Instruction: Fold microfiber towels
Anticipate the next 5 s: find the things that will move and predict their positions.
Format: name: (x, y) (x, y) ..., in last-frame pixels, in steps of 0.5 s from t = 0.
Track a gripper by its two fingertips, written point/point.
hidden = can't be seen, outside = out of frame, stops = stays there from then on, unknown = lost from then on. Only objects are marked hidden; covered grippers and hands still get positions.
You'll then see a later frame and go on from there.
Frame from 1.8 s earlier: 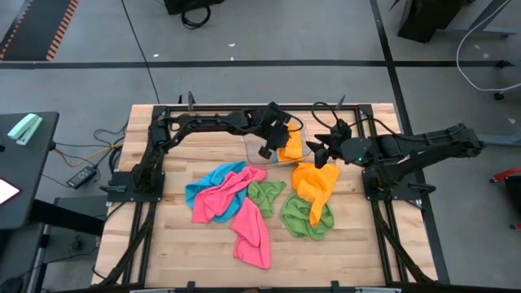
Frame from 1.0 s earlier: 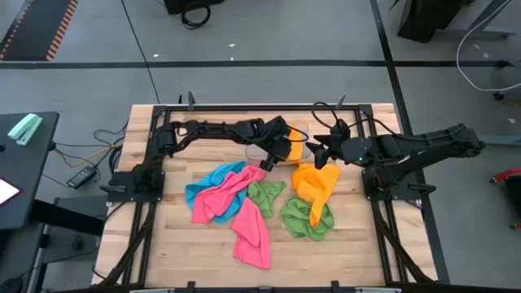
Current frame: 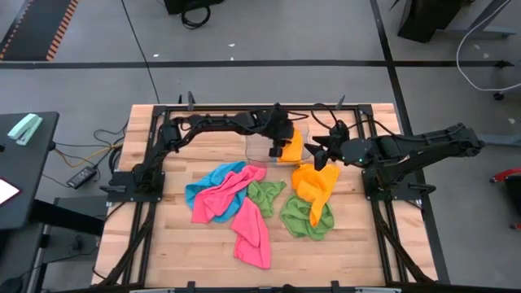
robot's left gripper: (290, 138)/(290, 144) (295, 135)/(294, 142) (283, 154)/(282, 159) (285, 174)/(285, 175) (282, 192)/(282, 192) (272, 213)/(272, 213) (255, 205)/(255, 206) (237, 181)/(237, 182) (228, 181)/(229, 183) (229, 199)/(229, 202) (230, 212)/(229, 215)
robot's right gripper: (304, 144)/(312, 138) (305, 146)/(313, 137) (307, 175)/(309, 161) (309, 192)/(310, 177) (314, 214)/(314, 201) (317, 223)/(315, 211) (302, 209)/(305, 197) (280, 211)/(285, 199) (265, 220)/(269, 207) (263, 215)/(267, 202) (260, 220)/(260, 206)

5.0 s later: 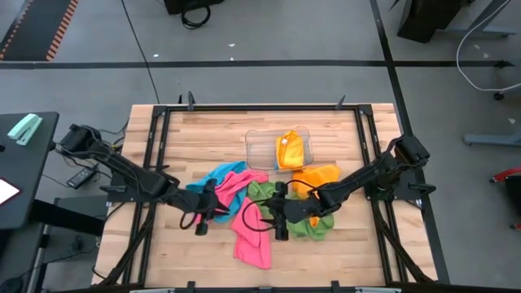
robot's left gripper: (230, 212)/(229, 215) (230, 215)/(227, 223) (236, 220)/(231, 228) (237, 225)/(233, 233) (236, 226)/(233, 232) (234, 230)/(234, 230) (236, 227)/(236, 228) (242, 218)/(242, 218) (246, 213)/(246, 214) (242, 214)/(241, 215) (223, 214)/(223, 214)
robot's right gripper: (260, 220)/(260, 206) (259, 207)/(261, 193) (260, 203)/(262, 190) (260, 204)/(262, 190) (260, 205)/(262, 192) (259, 210)/(260, 197) (258, 222)/(258, 208) (257, 224)/(258, 209) (255, 223)/(257, 209) (259, 225)/(259, 211) (256, 209)/(257, 196)

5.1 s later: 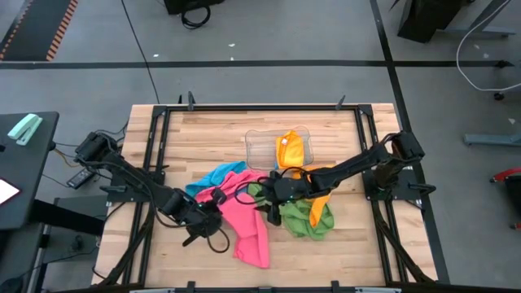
pink microfiber towel: (247, 230) (244, 229) (242, 227) (239, 225) (238, 224) (237, 223) (225, 215) (219, 210) stops
robot's left gripper: (222, 213)/(221, 213) (220, 215)/(219, 215) (214, 211)/(214, 212) (209, 206)/(208, 207) (209, 205)/(208, 206) (208, 200)/(208, 201) (203, 181)/(202, 182) (202, 174)/(202, 174) (203, 175)/(202, 175) (202, 176)/(202, 176) (202, 181)/(201, 182)
robot's right gripper: (254, 209)/(255, 197) (246, 216)/(246, 204) (238, 203)/(239, 190) (236, 186)/(235, 173) (236, 185)/(235, 173) (236, 188)/(235, 176) (236, 186)/(235, 173) (237, 187)/(236, 175) (237, 195)/(238, 184) (240, 197)/(240, 185) (239, 227)/(237, 214)

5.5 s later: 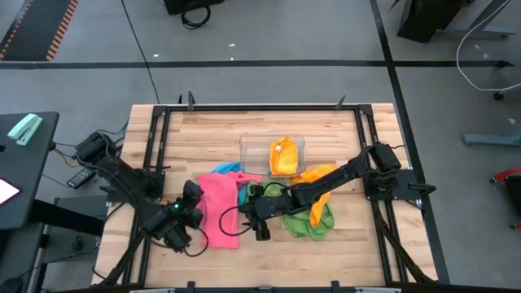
robot's left gripper: (204, 192)/(200, 200) (203, 218)/(198, 226) (208, 226)/(201, 234) (210, 230)/(203, 238) (211, 232)/(204, 239) (211, 232)/(204, 240) (211, 237)/(203, 244) (209, 237)/(200, 243) (210, 237)/(203, 243) (210, 238)/(203, 243) (208, 241)/(205, 243)
robot's right gripper: (242, 224)/(241, 210) (237, 211)/(235, 198) (236, 206)/(235, 193) (238, 206)/(236, 193) (239, 206)/(237, 193) (239, 206)/(237, 193) (240, 206)/(239, 193) stops

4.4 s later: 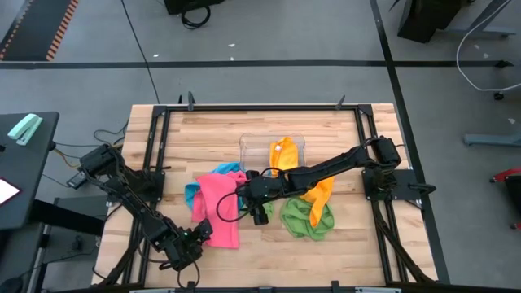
pink microfiber towel: (218, 210) (218, 210) (219, 211) (222, 214) (223, 216) (225, 217) (227, 220) (230, 223) (239, 229) (241, 231) (243, 232)
robot's left gripper: (210, 238)/(203, 243) (208, 241)/(205, 243) (209, 244)/(209, 245) (217, 246)/(216, 246) (221, 242)/(221, 243) (226, 247)/(226, 248) (232, 247)/(231, 248) (237, 248)/(237, 249) (251, 259)/(251, 259) (263, 256)/(263, 257) (263, 254)/(263, 254)
robot's right gripper: (240, 210)/(238, 197) (240, 210)/(238, 197) (240, 210)/(238, 197) (242, 223)/(239, 210) (245, 235)/(242, 221) (243, 239)/(240, 224) (247, 246)/(242, 232) (261, 249)/(255, 235) (277, 248)/(270, 234) (289, 245)/(282, 232) (289, 258)/(282, 244)

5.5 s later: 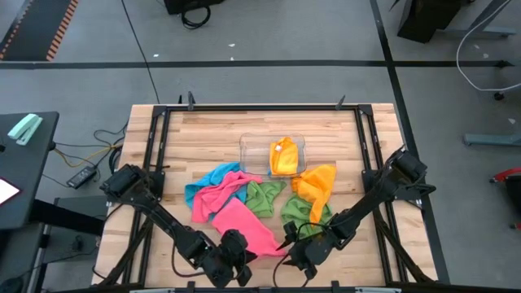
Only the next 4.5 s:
robot's left gripper: (256, 256)/(256, 256) (247, 258)/(248, 258) (241, 256)/(242, 257) (236, 250)/(237, 251) (234, 247)/(234, 248) (236, 247)/(237, 248) (235, 247)/(236, 248) (234, 253)/(235, 253) (231, 246)/(231, 246) (228, 244)/(229, 244)
robot's right gripper: (282, 263)/(276, 250) (277, 260)/(272, 247) (272, 253)/(266, 241) (268, 245)/(262, 233) (268, 246)/(262, 233) (266, 254)/(259, 242) (261, 250)/(257, 243) (259, 242)/(259, 241) (256, 226)/(256, 226) (255, 220)/(253, 214)

